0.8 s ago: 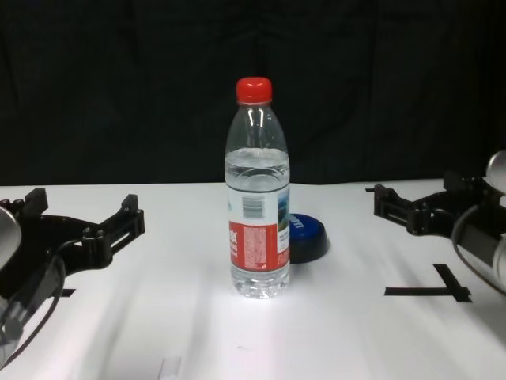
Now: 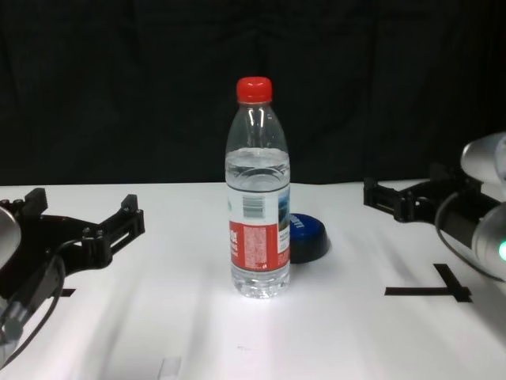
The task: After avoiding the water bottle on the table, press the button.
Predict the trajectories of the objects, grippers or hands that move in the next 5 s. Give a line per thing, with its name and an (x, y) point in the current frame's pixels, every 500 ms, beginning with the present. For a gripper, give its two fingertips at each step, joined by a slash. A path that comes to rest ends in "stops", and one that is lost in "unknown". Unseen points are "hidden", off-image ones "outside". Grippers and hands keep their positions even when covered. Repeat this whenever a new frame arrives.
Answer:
robot's right gripper: (368, 169)/(431, 157) (359, 163)/(420, 151) (348, 164)/(408, 152) (340, 162)/(398, 151) (330, 158)/(386, 146) (318, 158)/(373, 145) (308, 165)/(361, 153) (303, 175)/(355, 162) (303, 185)/(355, 171) (302, 197)/(353, 182) (301, 203)/(352, 188)

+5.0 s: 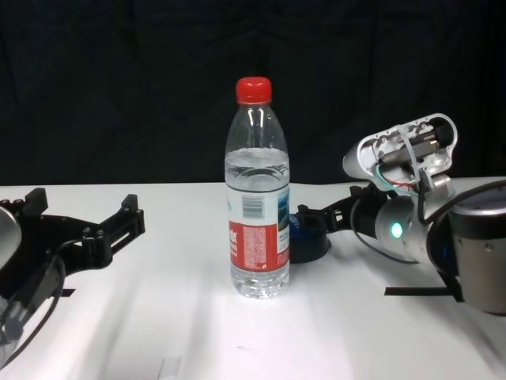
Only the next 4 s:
robot's right gripper: (301, 203)/(352, 188) (306, 186)/(358, 172) (315, 163)/(369, 151) (327, 157)/(384, 146) (341, 158)/(401, 148) (350, 167)/(414, 157) (350, 188)/(416, 178) (326, 209)/(392, 196) (312, 217)/(378, 202)

